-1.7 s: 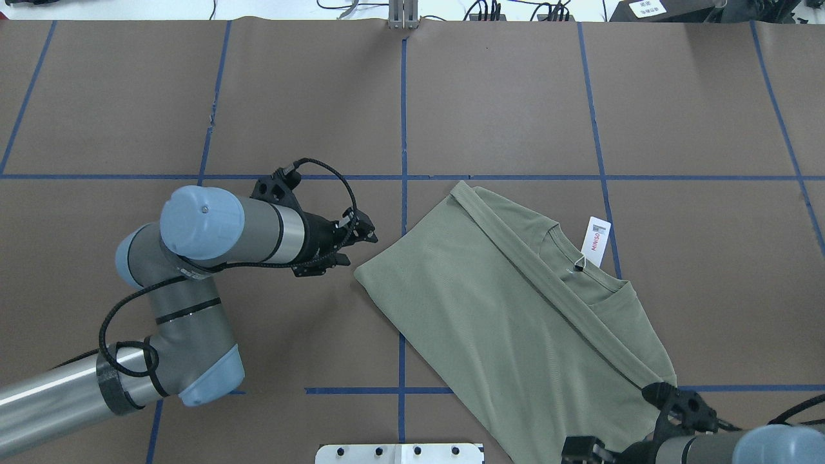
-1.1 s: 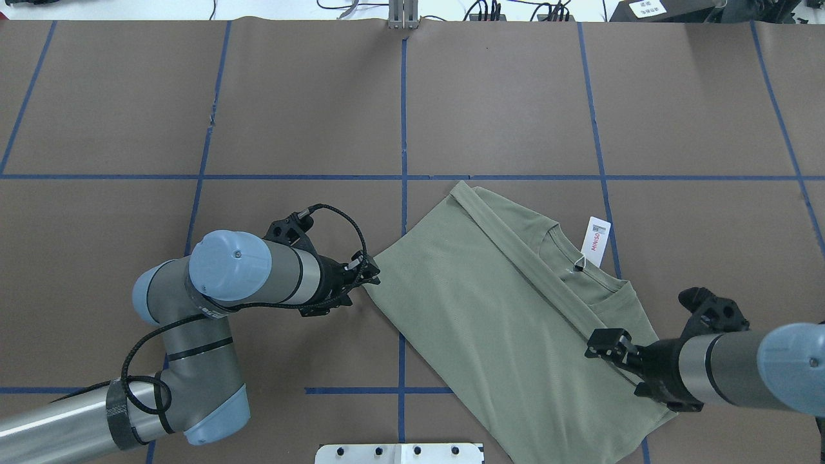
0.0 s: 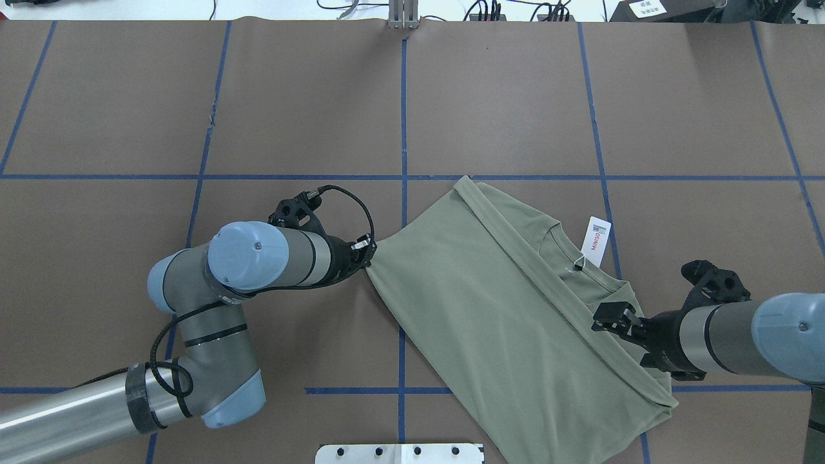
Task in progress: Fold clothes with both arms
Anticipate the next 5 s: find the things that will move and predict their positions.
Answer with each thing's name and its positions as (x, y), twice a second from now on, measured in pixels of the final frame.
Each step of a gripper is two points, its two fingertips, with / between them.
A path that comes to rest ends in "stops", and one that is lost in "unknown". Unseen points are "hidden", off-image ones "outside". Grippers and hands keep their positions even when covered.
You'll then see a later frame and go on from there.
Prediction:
olive green T-shirt: (522, 325) (473, 272) (426, 223) stops
robot's left gripper: (366, 260)/(366, 260) (343, 140)/(344, 139) (340, 88)/(341, 87) (325, 106)/(346, 91) (305, 134)/(328, 118) (304, 138)/(327, 121) (306, 142)/(329, 125) stops
robot's right gripper: (595, 325)/(639, 358) (594, 321)/(638, 354) (570, 306)/(612, 340) (523, 298)/(565, 327) (469, 327)/(513, 333) (475, 340)/(508, 324) (484, 340)/(508, 322) (480, 338)/(500, 322) (491, 328)/(491, 328) (530, 318)/(530, 318) (541, 329)/(542, 328)

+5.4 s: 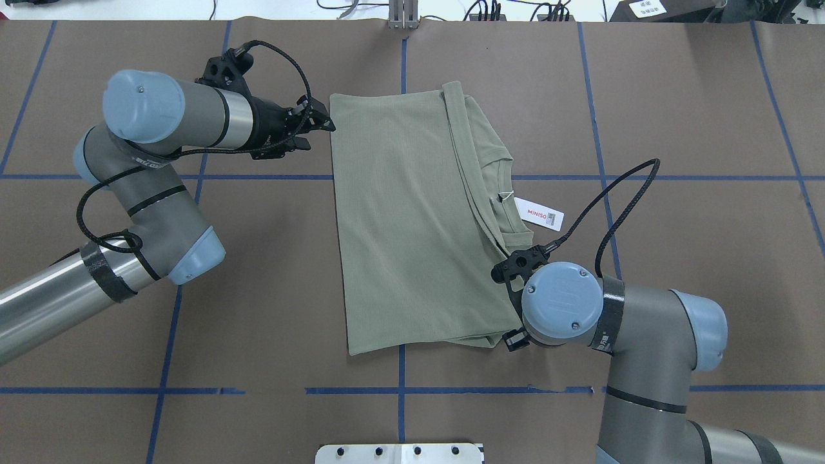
robot's right gripper: (535, 334)/(547, 328) (507, 300)/(548, 281) (494, 265)/(538, 244) (498, 254)/(540, 232) (557, 219)/(597, 193) (518, 188)/(560, 164) (474, 178)/(516, 158) (467, 196)/(507, 176) (493, 186)/(532, 164) (524, 164)/(563, 140) (503, 176)/(547, 161)

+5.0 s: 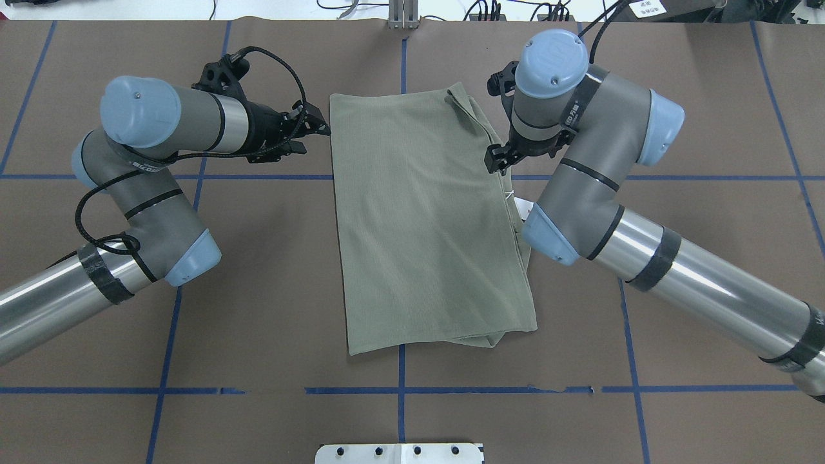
robot's right gripper: (503, 174)/(547, 158) (488, 227)/(537, 223) (473, 268)/(521, 287) (480, 290)/(517, 322) (489, 293)/(523, 324) (491, 296)/(524, 326) (496, 299)/(528, 327) (512, 310)/(525, 321) (508, 309)/(516, 317) (506, 307)/(508, 308) (510, 307)/(512, 308)

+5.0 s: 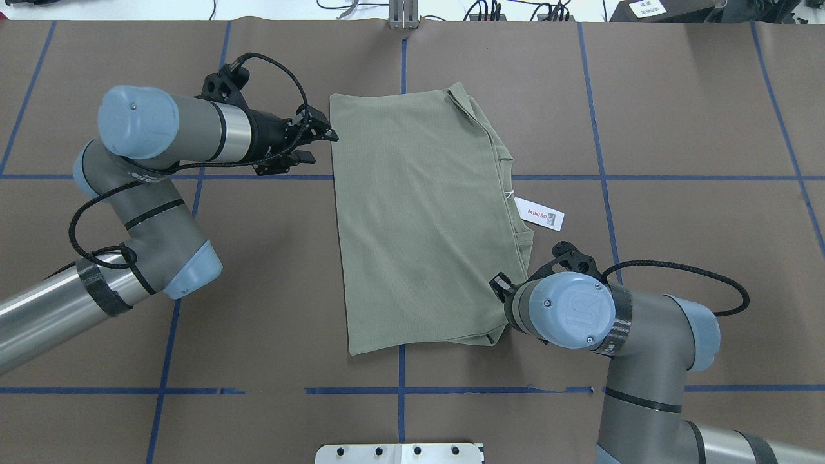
olive green T-shirt: (427, 220) (427, 222) (431, 231) (432, 232) (432, 232) (432, 232) (432, 232) (432, 231) (431, 220) (431, 209) (427, 182)
robot's left gripper: (313, 156)/(335, 136) (325, 180)/(346, 157) (328, 206)/(350, 183) (350, 264)/(374, 241) (346, 315)/(374, 293) (339, 345)/(367, 322) (336, 355)/(364, 333) (347, 354)/(362, 341) (359, 348)/(359, 347) (366, 291)/(367, 290) (343, 178)/(343, 177)
robot's right gripper: (510, 307)/(511, 308) (512, 318)/(513, 319) (513, 333)/(514, 335) (516, 334)/(517, 336) (515, 335)/(516, 336) (514, 334)/(515, 336) (514, 335)/(515, 336) (514, 335)/(516, 336) (514, 332)/(515, 333) (518, 281)/(520, 283) (505, 185)/(506, 186)

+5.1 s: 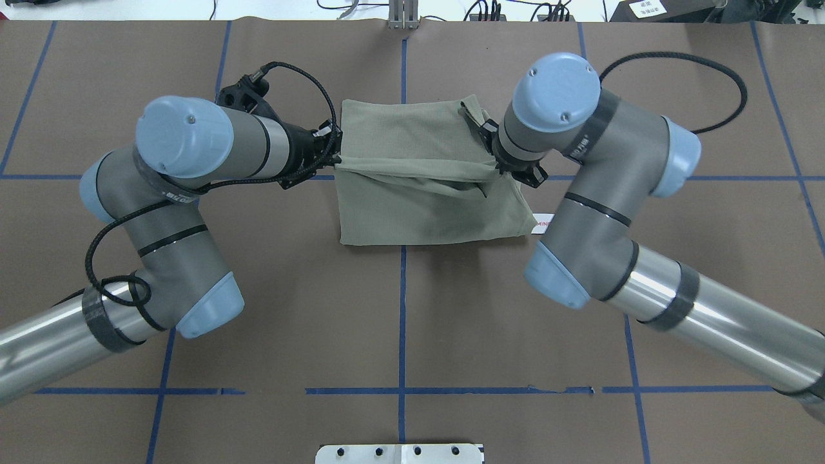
olive green T-shirt: (427, 175) (421, 162) (416, 152) stops
robot's left gripper: (337, 161)/(337, 160) (335, 115)/(336, 114) (324, 93)/(325, 92) (299, 76)/(318, 61) (287, 78)/(307, 62) (274, 86)/(294, 70) (275, 86)/(295, 70) (274, 78)/(294, 62) stops
robot's right gripper: (501, 167)/(502, 168) (488, 117)/(489, 118) (481, 100)/(490, 105) (499, 64)/(536, 77) (483, 84)/(525, 100) (460, 113)/(501, 126) (456, 112)/(494, 124) (454, 105)/(481, 124) (447, 105)/(466, 125) (444, 120)/(459, 137) (456, 122)/(457, 123)

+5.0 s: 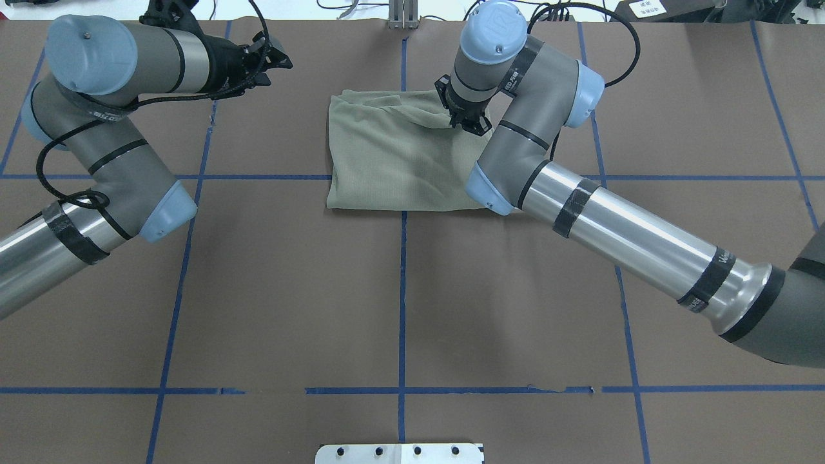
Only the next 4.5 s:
robot's left gripper: (269, 79)/(289, 63) (267, 80)/(287, 64) (262, 83)/(282, 67) (260, 90)/(280, 74) (244, 96)/(266, 85) (132, 92)/(157, 89) outside/(10, 95) outside outside outside
robot's right gripper: (455, 123)/(455, 124) (477, 95)/(478, 95) (486, 75)/(486, 75) (491, 61)/(502, 71) (553, 45)/(591, 65) (660, 66)/(702, 77) (757, 85)/(801, 90) (817, 141)/outside outside outside

